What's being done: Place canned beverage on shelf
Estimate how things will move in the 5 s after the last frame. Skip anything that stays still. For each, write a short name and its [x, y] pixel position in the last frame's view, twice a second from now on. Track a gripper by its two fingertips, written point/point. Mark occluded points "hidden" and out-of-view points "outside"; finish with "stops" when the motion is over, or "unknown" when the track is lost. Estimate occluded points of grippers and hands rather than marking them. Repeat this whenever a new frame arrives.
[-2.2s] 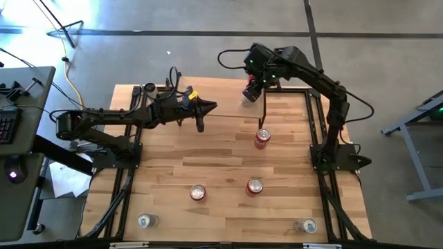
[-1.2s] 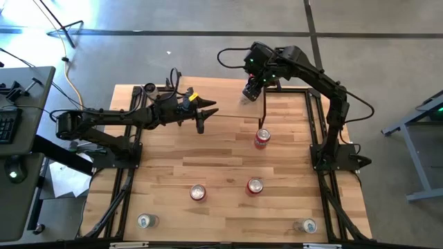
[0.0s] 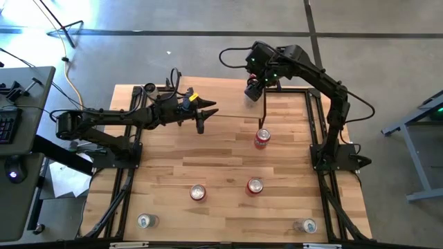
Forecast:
tall silver can with black top: [251, 93] [251, 93] [251, 93] [251, 93] [251, 93] [251, 91] [251, 91] [248, 88] [246, 86] [244, 85] [243, 84]
robot's left gripper: [216, 104]/[218, 109] [216, 104]/[218, 110] [210, 106]/[210, 109] [203, 124]/[203, 124] [211, 119]/[211, 119] [212, 114]/[212, 114] [216, 117]/[216, 117] [219, 114]/[219, 114] [218, 111]/[218, 111] [217, 107]/[217, 107] [216, 105]/[216, 105]
robot's right gripper: [251, 91]/[261, 80] [256, 94]/[263, 78] [275, 100]/[278, 94] [263, 124]/[263, 124] [266, 113]/[266, 113] [269, 109]/[269, 109] [262, 102]/[262, 102] [248, 100]/[248, 100] [255, 97]/[255, 97] [247, 97]/[247, 97] [246, 94]/[246, 94]

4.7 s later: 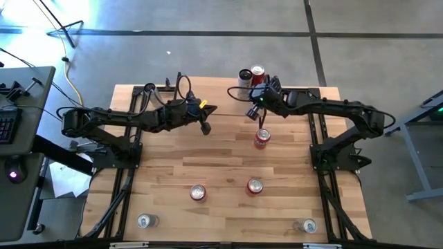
tall silver can with black top: [244, 84] [242, 83] [240, 82] [238, 80] [236, 78] stops
robot's right gripper: [253, 95]/[253, 95] [242, 94]/[242, 94] [242, 91]/[242, 91] [242, 88]/[242, 88] [241, 89]/[241, 89] [238, 88]/[238, 88] [235, 86]/[235, 86] [238, 88]/[238, 88] [237, 85]/[237, 85] [241, 79]/[241, 79] [247, 70]/[247, 70]

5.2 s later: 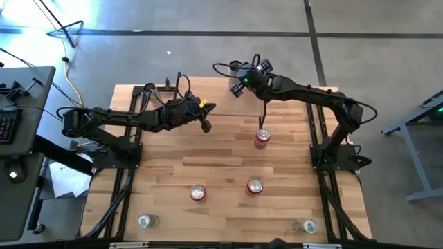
red soda can with pale label: [262, 138] [262, 138] [262, 138] [261, 138] [261, 138] [260, 138] [250, 140] [229, 119] [209, 102] stops
robot's left gripper: [216, 104]/[216, 104] [215, 105]/[215, 105] [220, 117]/[220, 117] [223, 131]/[223, 131] [222, 130]/[222, 130] [222, 130]/[222, 130] [220, 128]/[220, 128] [204, 124]/[204, 124] [196, 123]/[196, 123] stops
robot's right gripper: [244, 71]/[244, 71] [247, 73]/[247, 73] [252, 107]/[252, 107] [261, 137]/[263, 134] [261, 139]/[266, 128] [257, 140]/[262, 129] [248, 138]/[252, 128] [225, 118]/[228, 106] [207, 101]/[208, 90] [205, 100]/[206, 88] [205, 95]/[207, 80]

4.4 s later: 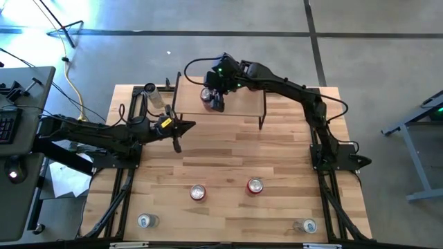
red soda can with pale label: [208, 99] [209, 99] [210, 99] [210, 99] [210, 96] [211, 88] [211, 85] stops
robot's left gripper: [196, 123]/[196, 123] [196, 123]/[196, 123] [196, 122]/[196, 122] [203, 117]/[203, 117] [210, 104]/[210, 104] [209, 93]/[209, 93] [204, 84]/[204, 84] [201, 79]/[201, 79] [209, 101]/[209, 101] [215, 92]/[215, 92] [210, 89]/[210, 89]
robot's right gripper: [205, 99]/[206, 89] [205, 98]/[207, 83] [213, 98]/[213, 93] [215, 112]/[215, 112] [235, 125]/[235, 125] [242, 126]/[242, 126] stops

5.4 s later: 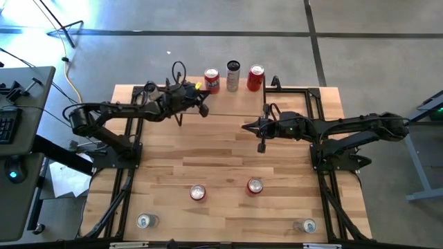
robot's left gripper: [210, 92]/[210, 92] [196, 122]/[196, 122] [170, 159]/[170, 159] [158, 200]/[158, 200] [153, 228]/[157, 228] [143, 229]/[159, 231] [136, 223]/[152, 225] [137, 221]/[153, 223] [134, 220]/[150, 222] [134, 219]/[150, 221] [144, 210]/[155, 214]
robot's right gripper: [242, 127]/[242, 127] [242, 127]/[242, 127] [241, 125]/[241, 125] [241, 123]/[241, 123] [241, 124]/[241, 124] [242, 128]/[242, 128] [243, 132]/[243, 132] [243, 133]/[243, 133] [243, 133]/[243, 133] [243, 134]/[243, 134] [244, 137]/[244, 137]

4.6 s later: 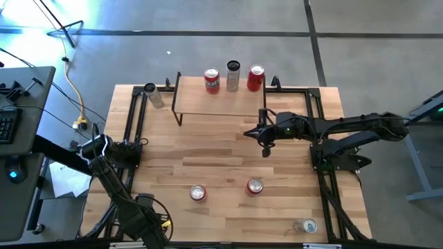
silver can with light top: hidden hidden hidden [196, 133] [204, 140] stops
robot's left gripper: [134, 219]/[150, 221] [147, 202]/[158, 207] [170, 151]/[176, 160] [191, 121]/[190, 131] [202, 129]/[198, 139] [202, 129]/[198, 142] [204, 124]/[201, 138] [200, 121]/[202, 136] [195, 127]/[203, 139] [200, 127]/[208, 138] [202, 127]/[210, 138]

